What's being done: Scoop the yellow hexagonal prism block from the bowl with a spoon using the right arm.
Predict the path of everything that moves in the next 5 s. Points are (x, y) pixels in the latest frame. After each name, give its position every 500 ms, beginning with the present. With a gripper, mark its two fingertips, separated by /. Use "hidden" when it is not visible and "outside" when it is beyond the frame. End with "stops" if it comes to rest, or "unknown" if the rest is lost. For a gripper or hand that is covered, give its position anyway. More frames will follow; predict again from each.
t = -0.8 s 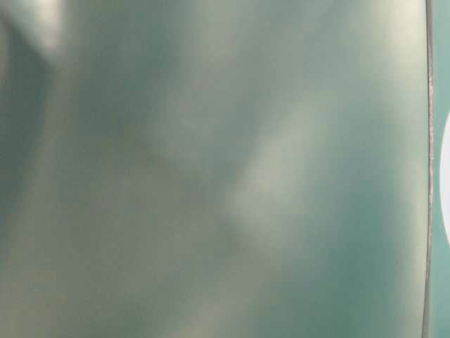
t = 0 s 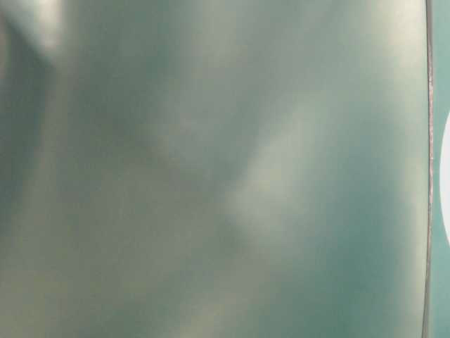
robot's right gripper: outside outside outside outside outside outside outside outside outside (439, 25)/(427, 38) (397, 57)/(395, 65)

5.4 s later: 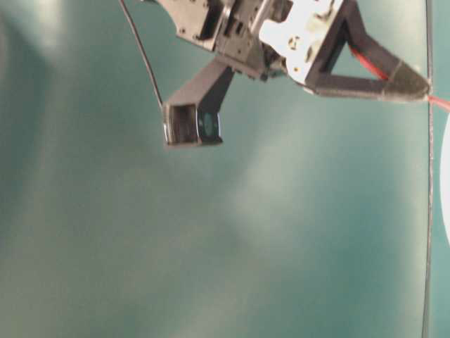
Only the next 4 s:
red plastic spoon: (423, 95) (428, 93) (433, 90) (435, 109) (431, 142) (422, 161) (370, 195) (278, 174) (249, 160)
yellow hexagonal block: hidden hidden hidden hidden hidden hidden (385, 253) (280, 222) (248, 205)
robot's right gripper: (421, 85)/(416, 91) (446, 82)/(439, 87) outside outside/(448, 127) (437, 158)/(425, 156) (430, 164)/(419, 161) (345, 175)/(341, 171) (236, 136)/(239, 136) (229, 127)/(233, 127)

